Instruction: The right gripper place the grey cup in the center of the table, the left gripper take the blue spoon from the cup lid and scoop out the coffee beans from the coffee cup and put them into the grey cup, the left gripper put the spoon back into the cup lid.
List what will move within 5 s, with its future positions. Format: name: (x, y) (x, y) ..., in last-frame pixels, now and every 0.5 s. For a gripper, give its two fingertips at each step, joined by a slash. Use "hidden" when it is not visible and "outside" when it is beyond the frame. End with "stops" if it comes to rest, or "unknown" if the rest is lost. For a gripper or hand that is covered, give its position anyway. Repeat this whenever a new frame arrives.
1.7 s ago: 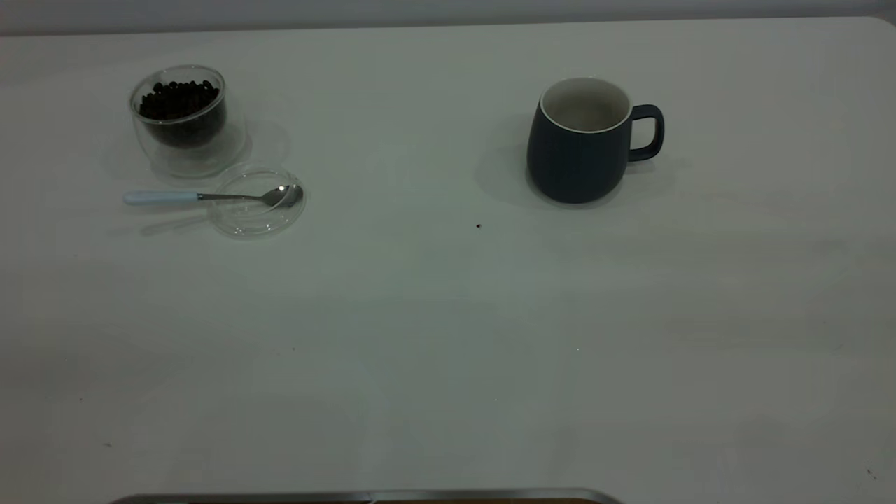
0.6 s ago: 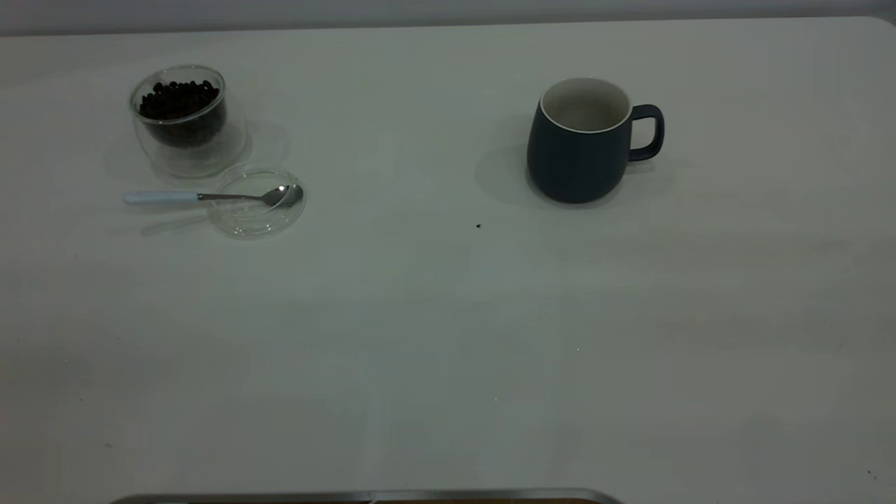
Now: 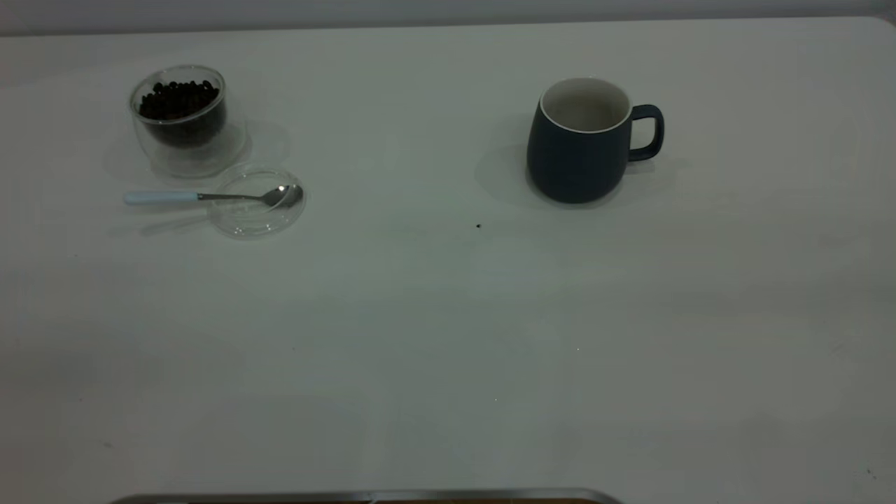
dark grey mug: (587, 140) (587, 140) (587, 140) (587, 140) (587, 140) (587, 140) (587, 140) (587, 139) (525, 139) (492, 143) (460, 148)
robot's right gripper: outside outside (812, 3)/outside (758, 124)/(771, 81) (736, 116)/(743, 78) (680, 87)/(677, 51) (682, 123)/(681, 92) (650, 137)/(651, 108) (577, 150)/(578, 120) (481, 161)/(486, 131) (501, 148)/(502, 118)

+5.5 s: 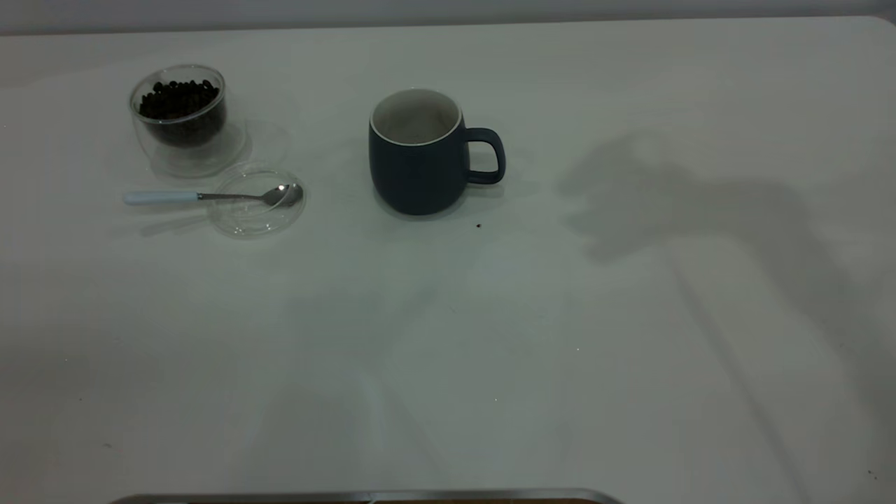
robot's left gripper: outside outside outside outside outside outside outside outside outside outside (69, 172)/(104, 155)

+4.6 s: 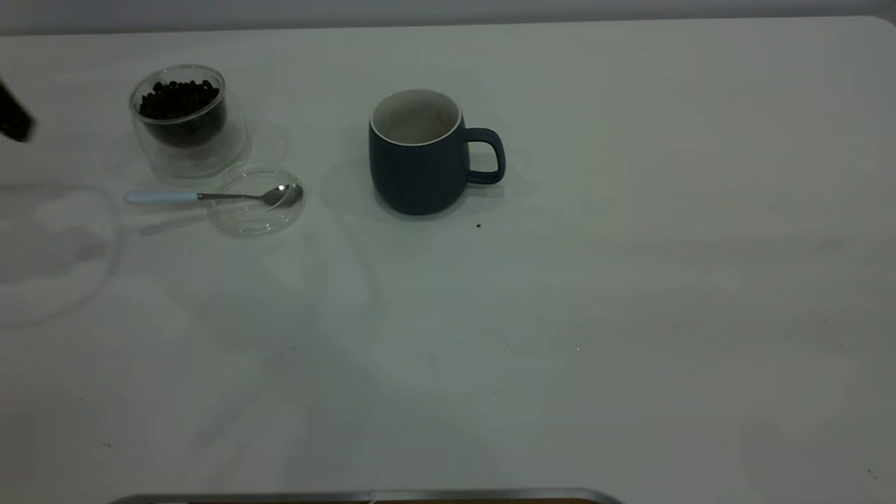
blue-handled spoon: (214, 196) (214, 196) (214, 196) (214, 196) (214, 196) (214, 196) (218, 187) (215, 183) (174, 67) (70, 30) (70, 82)
robot's left gripper: outside/(35, 123) (71, 173)/(107, 157) (83, 183)/(122, 163) (124, 199)/(155, 177) (143, 214)/(171, 190) (156, 209)/(173, 192) (170, 195)/(177, 188) (170, 187)/(174, 180) (117, 67)/(121, 61) outside (22, 102)/(25, 93)

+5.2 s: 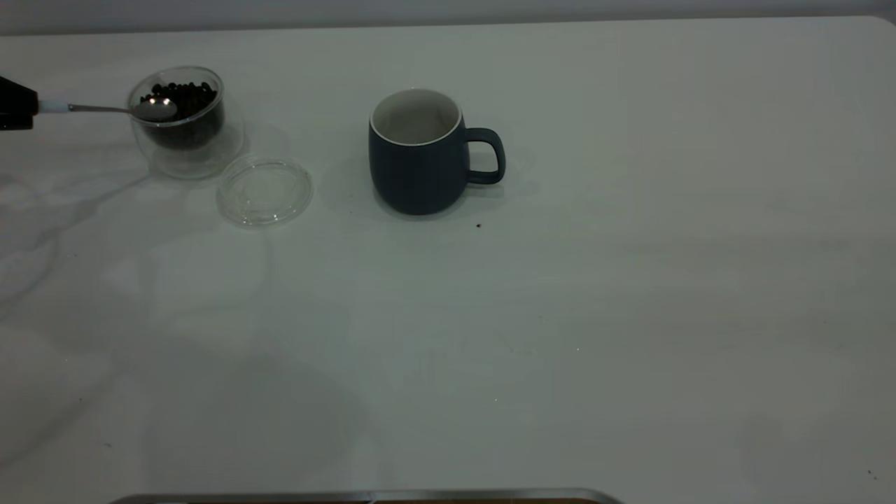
blue-handled spoon: (84, 108) (88, 108) (116, 108) (101, 97) (105, 79) (106, 71) (140, 71) (244, 71) (308, 80) (324, 86) (333, 90)
robot's left gripper: (28, 111)/(32, 101) (34, 111)/(37, 101) (84, 123)/(88, 113) (47, 106)/(49, 95) (51, 93)/(51, 81) (52, 85)/(51, 73) (75, 84)/(74, 72) (201, 86)/(202, 75) (271, 87)/(273, 77) (283, 98)/(286, 91) (288, 93)/(291, 91)

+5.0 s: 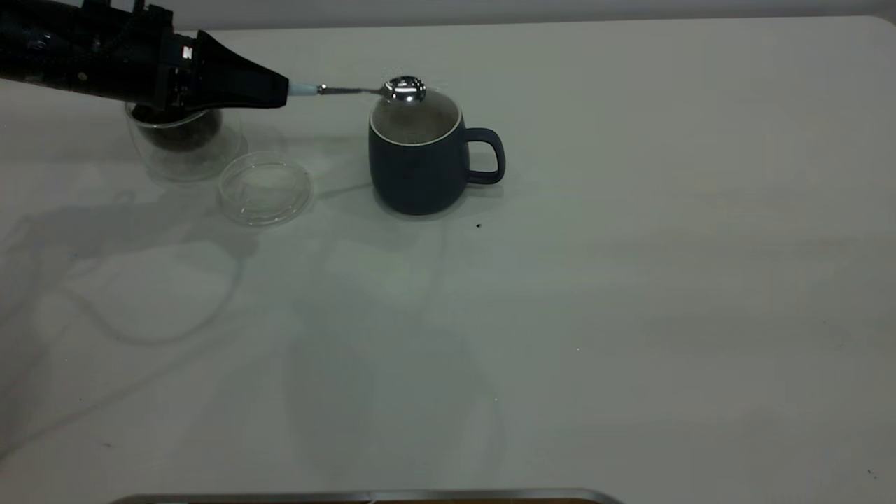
blue-handled spoon: (333, 90) (294, 18) (129, 32) (136, 123) (167, 152) (201, 172) (218, 182) (216, 182) (215, 182) (220, 183) (223, 183)
robot's left gripper: (288, 93)/(291, 91) (237, 23)/(238, 17) (46, 34)/(46, 22) (73, 124)/(75, 114) (115, 178)/(118, 168) (170, 196)/(174, 187) (172, 182)/(176, 173) (168, 191)/(179, 162) (161, 189)/(176, 153) (115, 178)/(124, 138) (18, 94)/(13, 44)

